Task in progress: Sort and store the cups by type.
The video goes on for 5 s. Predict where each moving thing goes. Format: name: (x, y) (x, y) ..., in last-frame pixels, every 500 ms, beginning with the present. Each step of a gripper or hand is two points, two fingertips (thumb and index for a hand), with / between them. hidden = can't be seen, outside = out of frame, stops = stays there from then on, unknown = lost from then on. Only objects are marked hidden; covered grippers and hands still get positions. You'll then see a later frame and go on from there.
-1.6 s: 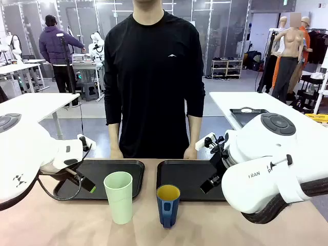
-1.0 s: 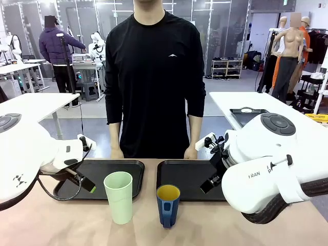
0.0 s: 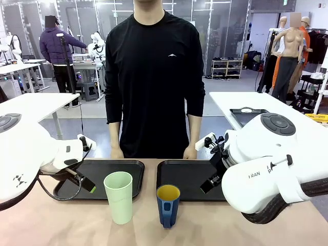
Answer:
hand on the left: (122, 161)/(118, 166) (122, 161)/(118, 166) (122, 161)/(118, 166) (122, 161)/(118, 166) (122, 161)/(118, 166) (122, 161)/(118, 166) (122, 161)/(118, 166) (122, 161)/(118, 166) (112, 106)/(108, 105) (113, 88)/(106, 90) (124, 119)/(113, 133)
hand on the right: (184, 161)/(189, 166) (185, 160)/(189, 165) (185, 160)/(189, 165) (185, 160)/(189, 165) (185, 160)/(189, 165) (184, 160)/(188, 164) (184, 159)/(188, 164) (183, 159)/(188, 164) (184, 159)/(188, 163) (182, 156)/(186, 159) (179, 153)/(182, 155)
robot's left gripper: (92, 190)/(76, 178) (93, 188)/(77, 177) (93, 161)/(75, 149) (95, 156)/(77, 141) (83, 155)/(64, 142) (65, 167)/(45, 160) (65, 162)/(43, 159) stops
robot's right gripper: (221, 177)/(204, 189) (221, 174)/(204, 187) (229, 150)/(207, 163) (233, 141)/(211, 156) (247, 141)/(223, 154) (270, 163)/(247, 170) (266, 166)/(244, 172) stops

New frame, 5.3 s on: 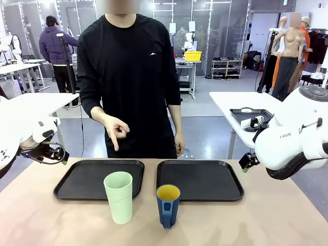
hand on the left: (128, 131)/(116, 150) (132, 133)/(119, 152) (135, 134)/(121, 153) (136, 134)/(122, 152) (137, 134)/(123, 152) (137, 134)/(123, 151) (138, 133)/(123, 150) (139, 133)/(125, 150) (139, 133)/(125, 150) stops
hand on the right: (177, 151)/(180, 154) (181, 156)/(185, 158) (186, 158)/(189, 161) stops
robot's left gripper: (65, 163)/(43, 160) (65, 163)/(43, 160) (65, 163)/(43, 160) (54, 172)/(36, 162) (37, 192)/(36, 172) (46, 200)/(52, 180) (56, 212)/(65, 192) (72, 209)/(82, 191) (74, 208)/(83, 189) (79, 209)/(88, 190) (84, 214)/(95, 192)

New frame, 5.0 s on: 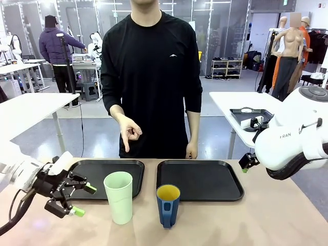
robot's left gripper: (84, 214)/(95, 192) (86, 212)/(95, 191) (91, 198)/(100, 179) (91, 199)/(100, 180) (95, 204)/(103, 185) (101, 209)/(109, 191) (108, 212)/(117, 194) (115, 212)/(123, 194) (121, 214)/(130, 196) (126, 214)/(135, 196) (131, 211)/(136, 200)

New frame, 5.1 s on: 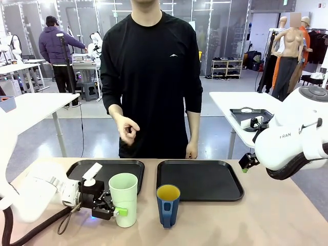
light green cup: (124, 199) (123, 198) (108, 190) (106, 191) (105, 191) (105, 191) (105, 191) (105, 191) (105, 191) (104, 190) (102, 184)
hand on the left: (139, 129)/(130, 143) (120, 158)/(116, 162) (121, 160)/(117, 164) (121, 160)/(117, 164) (120, 160)/(117, 165) (120, 160)/(117, 165) (107, 93)/(100, 101) (115, 125)/(102, 142) (117, 133)/(103, 151) (121, 134)/(108, 153) (124, 135)/(111, 153)
hand on the right: (187, 157)/(191, 161) (186, 158)/(189, 162) (185, 159)/(189, 163) (185, 160)/(189, 164) (184, 160)/(189, 164) (184, 160)/(189, 164) (184, 160)/(189, 164) (179, 155)/(182, 158) (180, 153)/(183, 157) (179, 156)/(183, 159) (184, 158)/(188, 161)
robot's left gripper: (132, 210)/(136, 200) (128, 212)/(135, 197) (113, 203)/(121, 188) (110, 204)/(118, 189) stops

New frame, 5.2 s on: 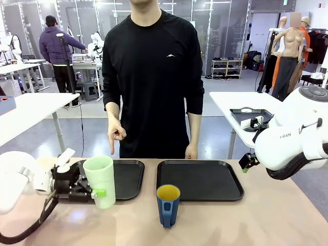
light green cup: (100, 181) (97, 167) (93, 153) (93, 156) (94, 161) (95, 165) stops
hand on the left: (125, 135)/(112, 154) (126, 135)/(112, 154) (126, 135)/(113, 153) (126, 135)/(113, 153) (126, 135)/(113, 153) (126, 136)/(113, 153) (124, 143)/(114, 155) (121, 151)/(115, 156) (120, 158)/(116, 162) (120, 161)/(116, 165) (120, 161)/(116, 165)
robot's left gripper: (106, 194)/(114, 180) (99, 163)/(102, 151) (100, 160)/(103, 148) (100, 164)/(103, 153) (100, 170)/(103, 159) (101, 175)/(105, 163) (100, 176)/(104, 163) (99, 176)/(103, 163) (91, 175)/(96, 163) (75, 180)/(81, 167) (56, 176)/(62, 163)

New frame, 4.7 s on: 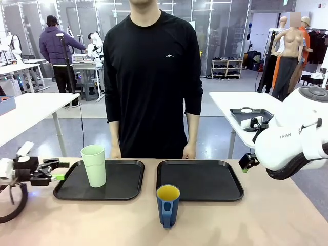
hand on the left: (120, 161)/(116, 165) (120, 161)/(116, 165) (120, 161)/(116, 165) (120, 161)/(116, 165) (120, 161)/(115, 165) (118, 161)/(113, 165) (110, 158)/(107, 162) (109, 157)/(106, 162) (110, 157)/(106, 162) (115, 159)/(110, 163) (117, 160)/(113, 165)
hand on the right: (184, 159)/(188, 163) (184, 159)/(188, 163) (183, 158)/(188, 162) (183, 158)/(187, 162) (181, 158)/(186, 162) (182, 56)/(188, 56) (160, 112)/(171, 130) (155, 135)/(166, 157) (155, 138)/(167, 159) (157, 139)/(167, 162) (156, 139)/(166, 163)
robot's left gripper: (66, 178)/(71, 165) (55, 177)/(62, 163) (56, 178)/(63, 164) (56, 178)/(62, 164) (51, 178)/(58, 163) (19, 186)/(29, 167) (8, 197)/(20, 177) stops
robot's right gripper: (266, 165)/(244, 170) (266, 165)/(244, 170) (266, 165)/(244, 170) (266, 165)/(244, 170) (266, 165)/(244, 170) (266, 165)/(244, 170) (266, 165)/(244, 170) (266, 165)/(244, 170) (266, 165)/(244, 170) (264, 166)/(243, 173) (266, 169)/(260, 189)

